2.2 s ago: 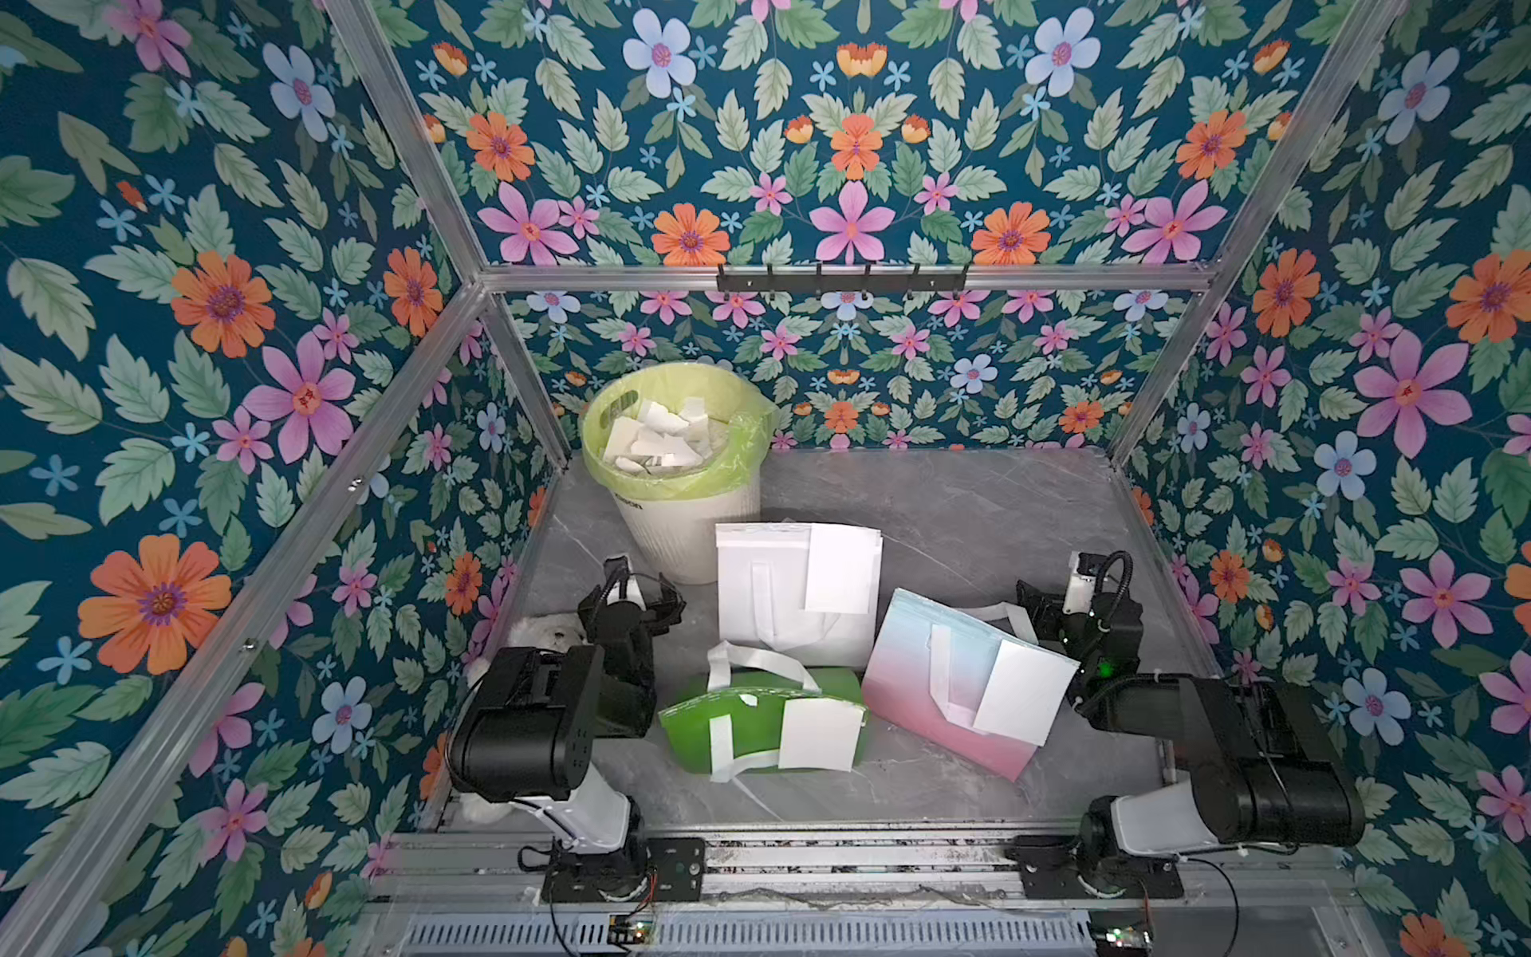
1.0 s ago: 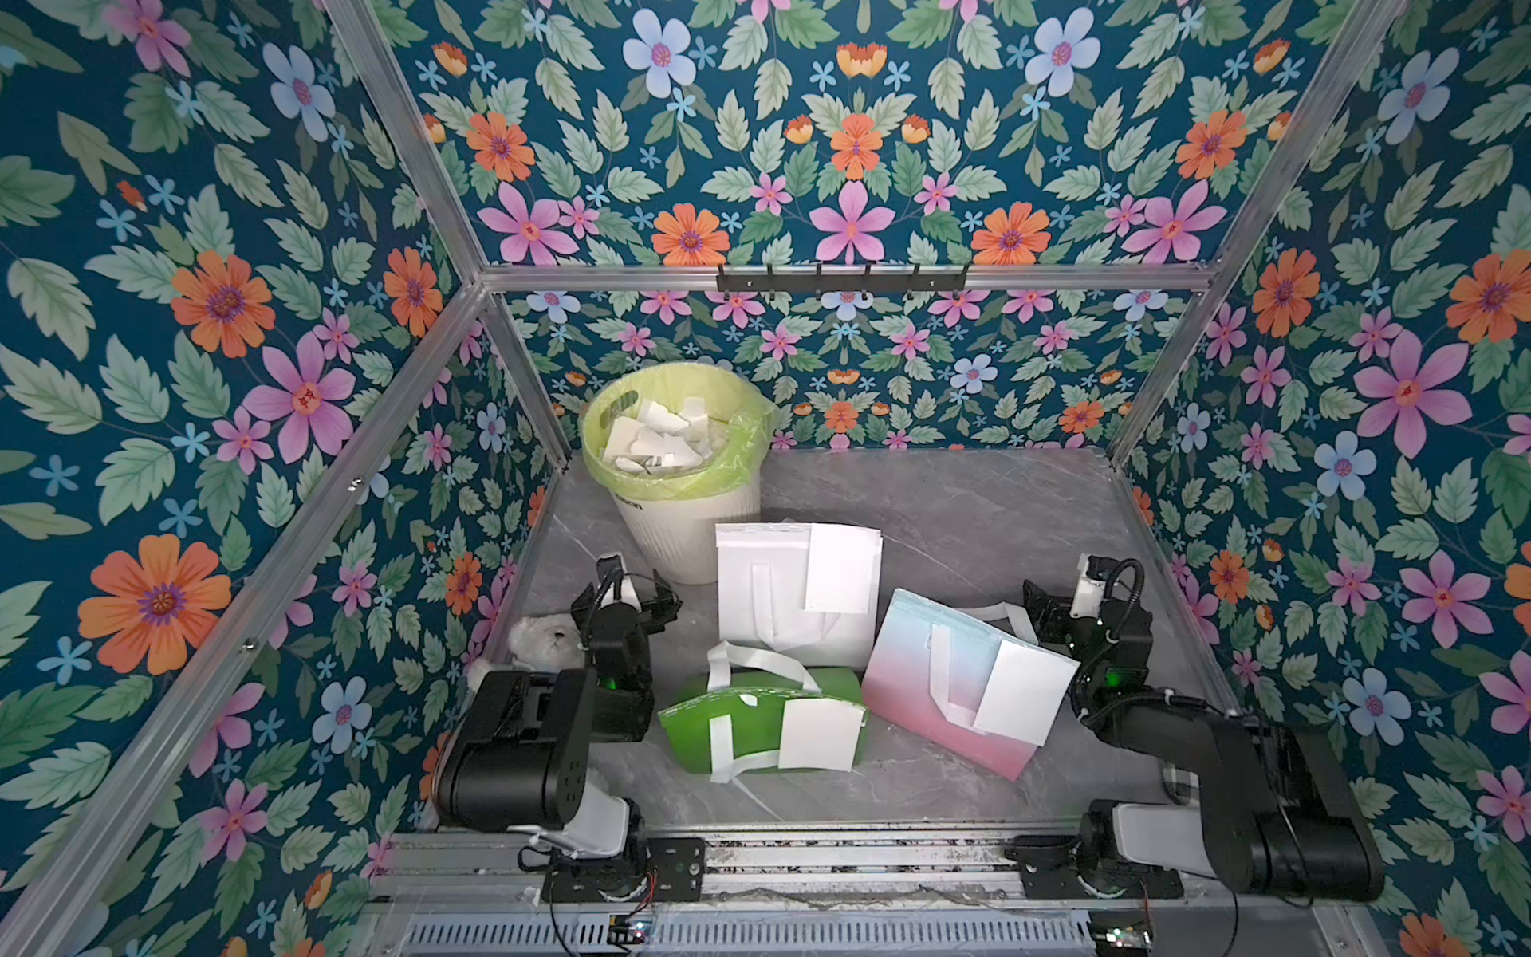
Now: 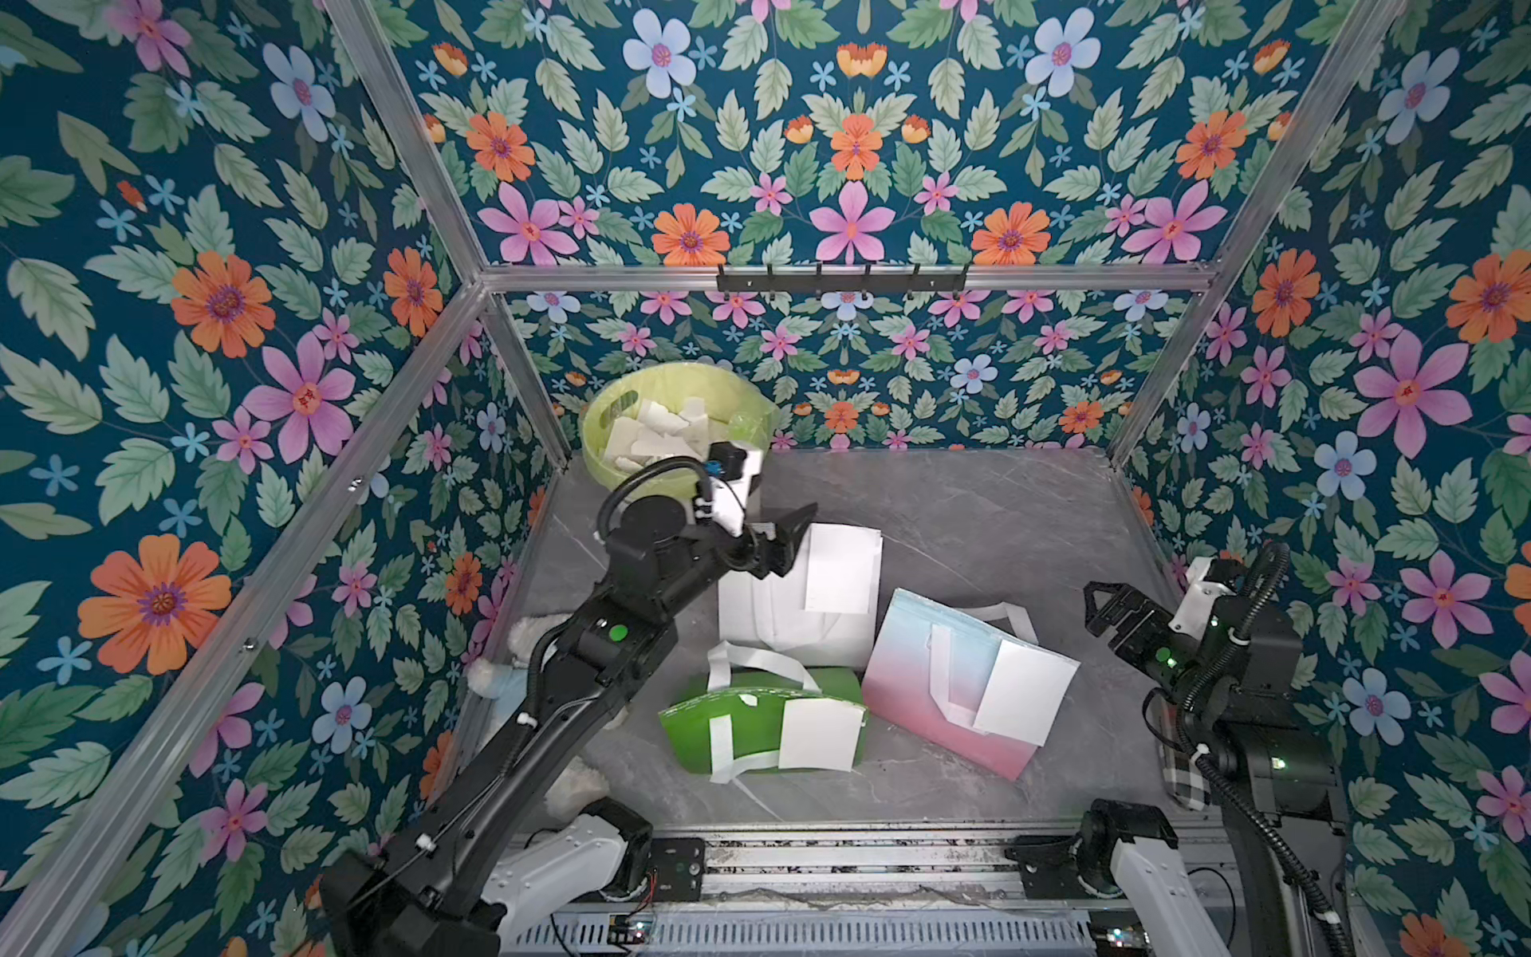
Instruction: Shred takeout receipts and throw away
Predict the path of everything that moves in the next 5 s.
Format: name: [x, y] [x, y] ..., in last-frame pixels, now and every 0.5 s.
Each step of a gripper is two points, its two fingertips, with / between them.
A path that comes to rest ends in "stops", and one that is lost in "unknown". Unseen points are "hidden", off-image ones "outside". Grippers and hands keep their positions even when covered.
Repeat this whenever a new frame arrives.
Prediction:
pink and blue bag: [962, 684] [962, 684] [962, 684] [962, 677] [963, 662] [964, 652] stops
white paper receipt: [1024, 691] [1024, 691] [1024, 691] [1026, 679] [1026, 642] [1026, 619] [1034, 614] [1049, 608] [1064, 602] [1082, 593] [1098, 572]
robot's left gripper: [758, 476]/[810, 504] [941, 518]/[962, 569] [969, 574]/[974, 623] [973, 612]/[973, 625] [963, 600]/[964, 601] [959, 593]/[959, 593] stops
robot's right gripper: [1087, 586]/[1141, 623] [1085, 613]/[1138, 645] [1084, 628]/[1137, 662] [1081, 631]/[1132, 667] [1058, 637]/[1090, 684] [1033, 637]/[1037, 671] [1039, 621]/[1038, 641] [1051, 608]/[1047, 628] [1069, 599]/[1068, 600] [1087, 580]/[1087, 582] [1101, 577]/[1101, 579]

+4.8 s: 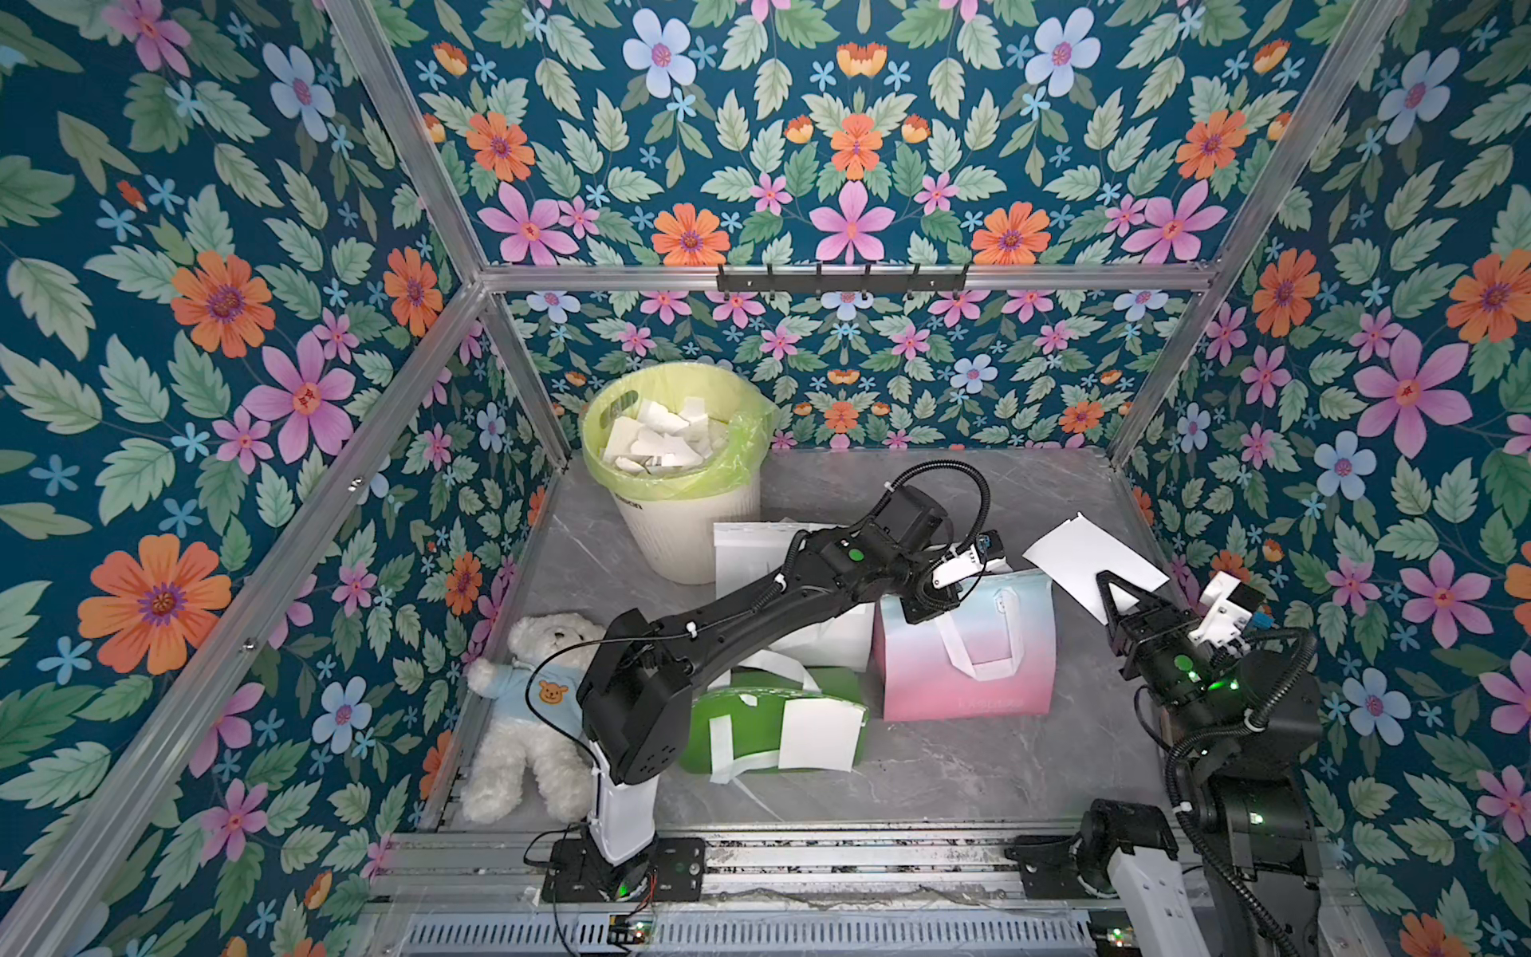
white paper receipt: [1096, 569] [1097, 569] [1088, 562] [1030, 544] [948, 592] [929, 602] [927, 608] [928, 611] [933, 615] [936, 608] [939, 597]
robot's left gripper: [956, 588]/[956, 589] [955, 565]/[966, 598] [935, 542]/[953, 594] [868, 534]/[900, 598] [868, 543]/[894, 597] [907, 572]/[917, 609] [909, 588]/[914, 608] [915, 606]/[916, 607] [914, 618]/[914, 619] [932, 601]/[932, 601] [935, 589]/[935, 589]
robot's right gripper: [1100, 573]/[1100, 575] [1099, 582]/[1100, 583] [1092, 571]/[1094, 571] [1040, 552]/[1041, 551] [961, 600]/[961, 597] [950, 613]/[951, 610] [949, 618]/[949, 615] [948, 623]/[952, 603] [958, 648]/[976, 565] [946, 589]/[948, 538] [955, 600]/[958, 544]

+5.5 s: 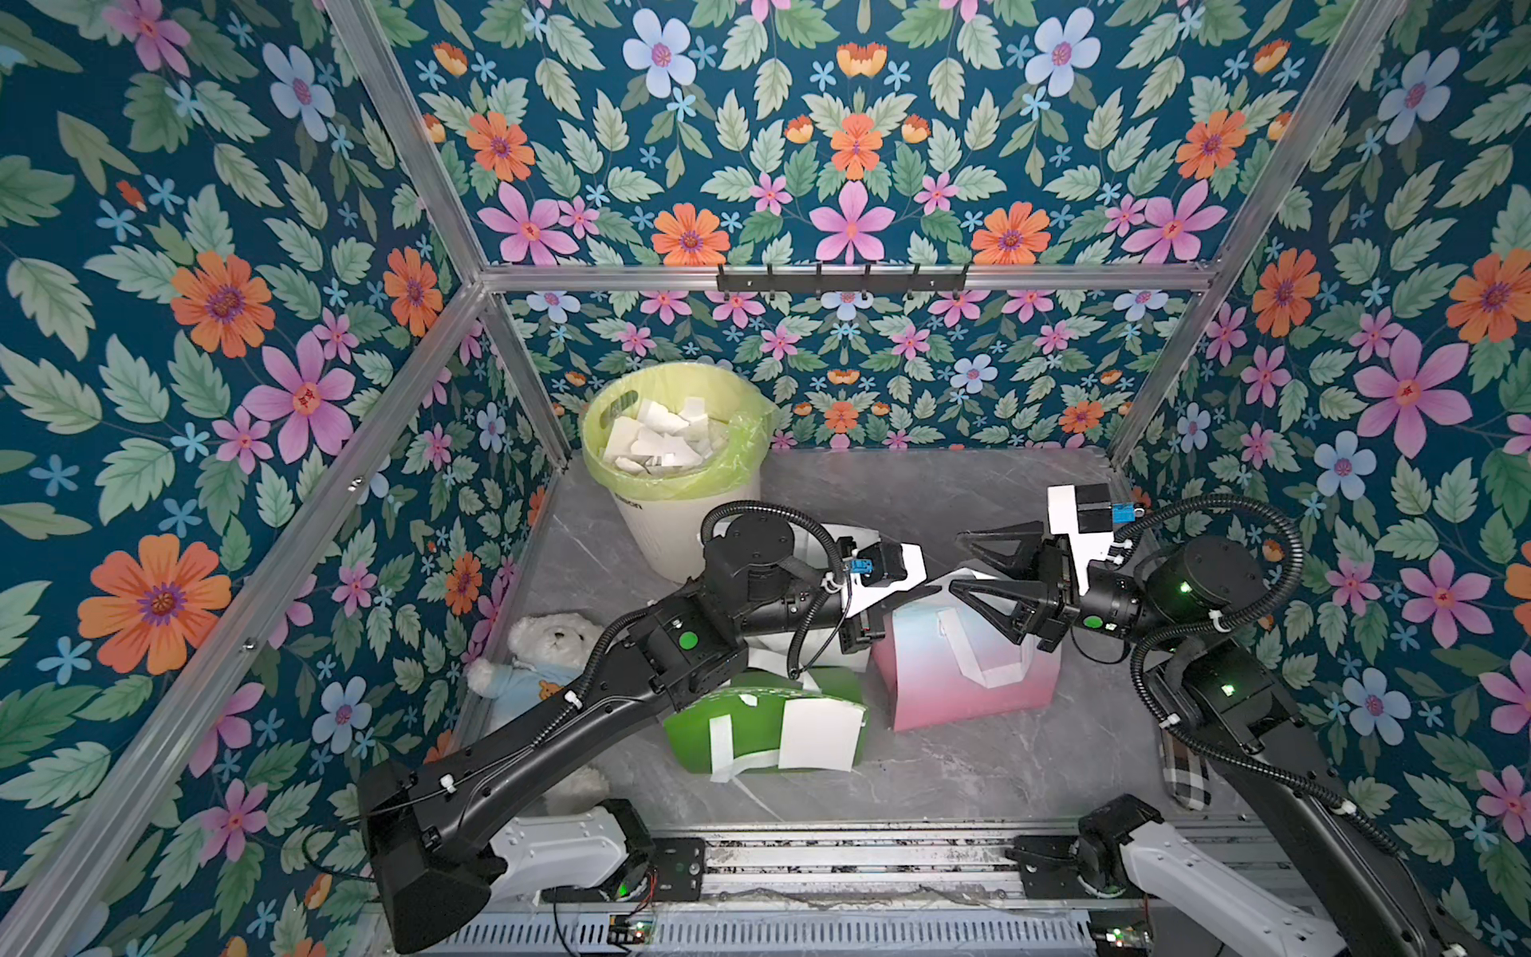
white paper receipt: [942, 586] [942, 584] [949, 577] [945, 512] [982, 520] [971, 516] [951, 499] [945, 507] [945, 509] [938, 506] [935, 500]
robot's left gripper: [940, 586]/[940, 587] [943, 586]/[943, 587] [937, 575]/[937, 576] [913, 512]/[914, 513] [890, 472]/[891, 472] [901, 467]/[901, 467] [908, 482]/[908, 482] [916, 488]/[916, 488] stops
robot's right gripper: [952, 581]/[958, 539] [943, 574]/[946, 543] [934, 544]/[934, 542] [954, 458]/[955, 458] [1034, 445]/[1035, 445] [972, 455]/[973, 455] [958, 438]/[958, 437] [946, 448]/[946, 447] stops

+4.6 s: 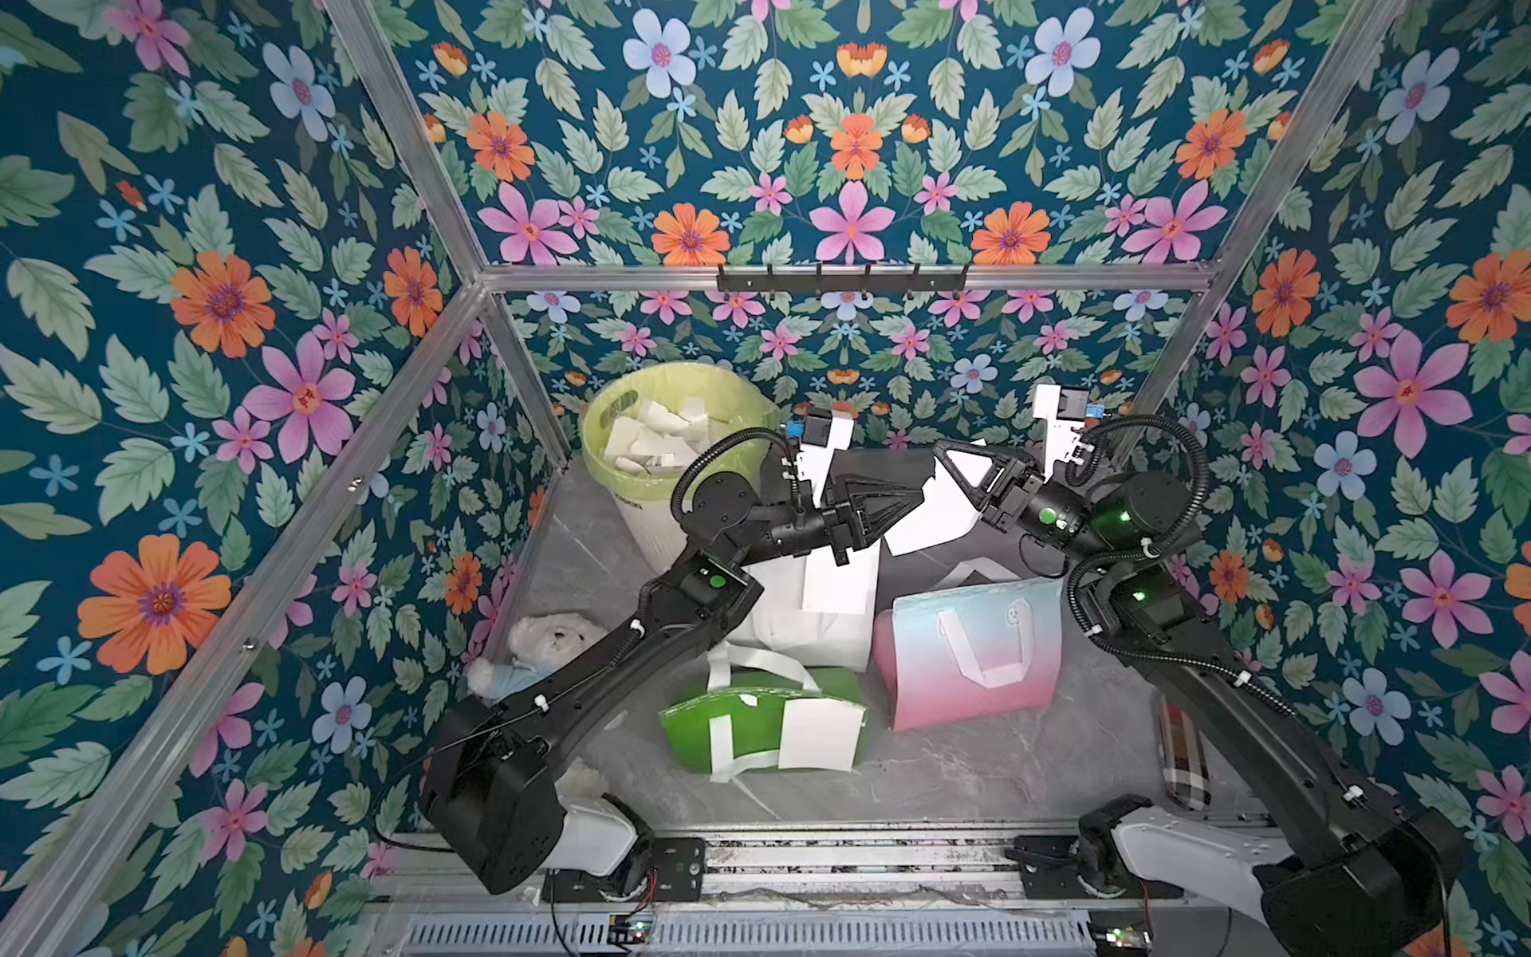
white paper receipt: [935, 505] [935, 500] [929, 492] [910, 469] [899, 464] [891, 464] [891, 468] [901, 448] [853, 447] [829, 445] [837, 460]
robot's left gripper: [920, 488]/[921, 491] [920, 491]/[921, 492] [911, 487]/[911, 487] [884, 469]/[885, 469] [873, 471]/[873, 471] [871, 470]/[872, 470] [873, 478]/[873, 478] [851, 436]/[851, 437] [713, 344]/[713, 344] [659, 375]/[697, 367] [683, 382]/[719, 377]
robot's right gripper: [938, 443]/[939, 443] [941, 437]/[941, 437] [947, 429]/[948, 429] [970, 414]/[971, 415] [924, 441]/[939, 457] [903, 433]/[921, 449] [892, 442]/[893, 443] [907, 420]/[907, 421] [860, 416]/[861, 416] [823, 413]/[824, 413] [833, 428]/[835, 428]

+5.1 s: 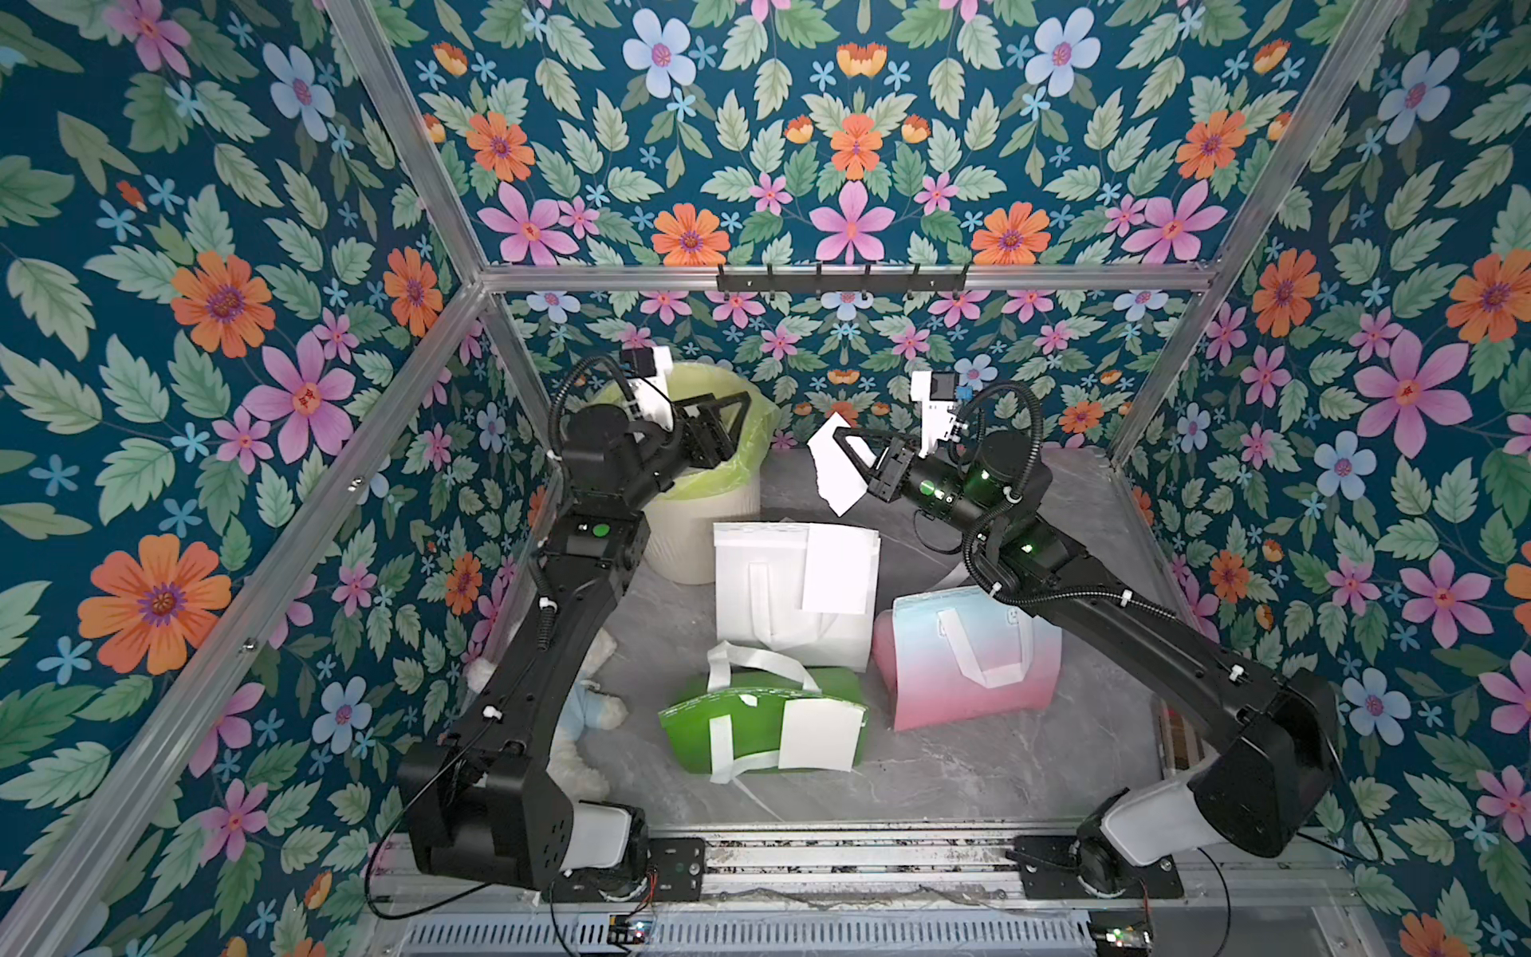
pink and blue bag: [969, 653] [969, 653] [969, 653] [969, 653] [969, 653] [969, 653] [969, 653] [969, 653] [970, 651] [983, 650] [1000, 653]
white paper receipt: [840, 464] [849, 455] [849, 452] [831, 432] [762, 401] [677, 391] [677, 436] hidden hidden [667, 435] [667, 435]
robot's left gripper: [711, 395]/[744, 394] [812, 439]/[830, 451] [834, 454]/[836, 457] [828, 441]/[829, 442] [750, 397]/[751, 397] [662, 387]/[663, 387] [655, 389]/[693, 389] [728, 385]/[771, 397] [787, 451]/[820, 469] [787, 481]/[818, 505] [789, 493]/[819, 519]
robot's right gripper: [839, 430]/[840, 430] [853, 421]/[854, 422] [853, 417]/[854, 417] [872, 427]/[887, 428] [934, 504]/[966, 497] [936, 550]/[967, 543] [920, 557]/[944, 554] [876, 587]/[897, 579] [847, 598]/[861, 596] [859, 585]/[876, 585] [866, 575]/[886, 575]

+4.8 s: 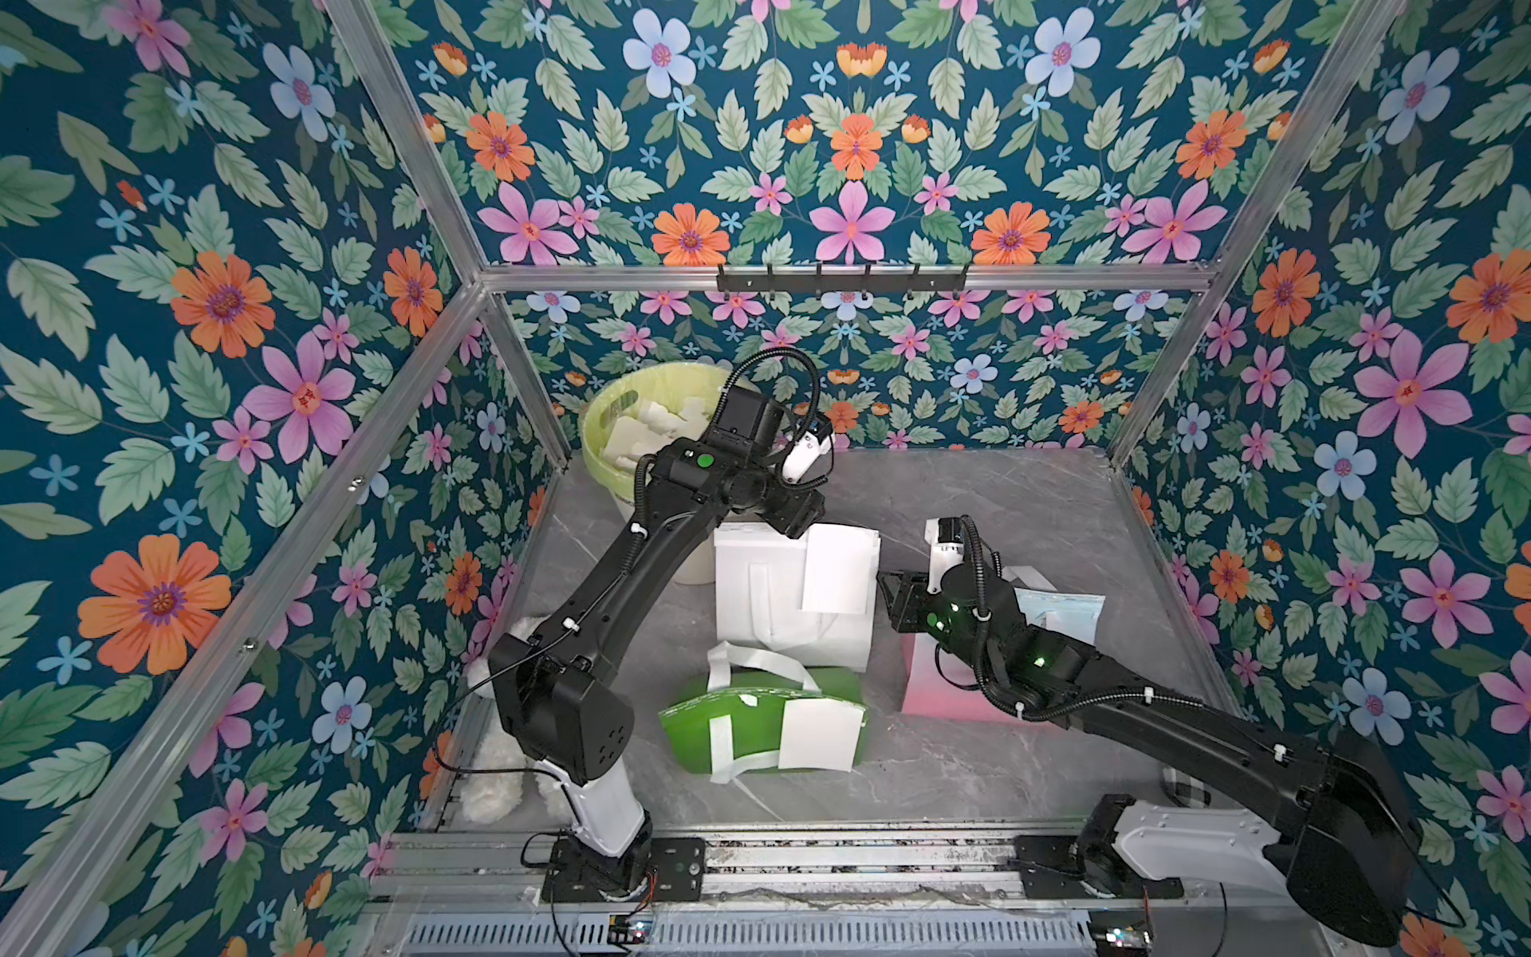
white paper receipt: [840, 569] [840, 569] [840, 569] [840, 569] [840, 568] [840, 564] [839, 561] [838, 559] [834, 555] [835, 543] [842, 531]
robot's left gripper: [791, 490]/[822, 515] [778, 508]/[807, 530] [774, 512]/[799, 530] [773, 515]/[796, 530] [773, 516]/[793, 529] [772, 517]/[791, 530] [767, 514]/[786, 526] [771, 515]/[787, 525] [777, 520]/[793, 530] [785, 526]/[786, 527] [780, 529]/[780, 529]
robot's right gripper: [879, 575]/[897, 576] [842, 602]/[862, 602] [850, 605]/[873, 611] [845, 601]/[869, 609] [838, 601]/[866, 610] [832, 596]/[861, 606] [828, 562]/[852, 569] [828, 560]/[844, 567] [843, 543]/[844, 543] [850, 521]/[851, 522] [863, 511]/[865, 511]

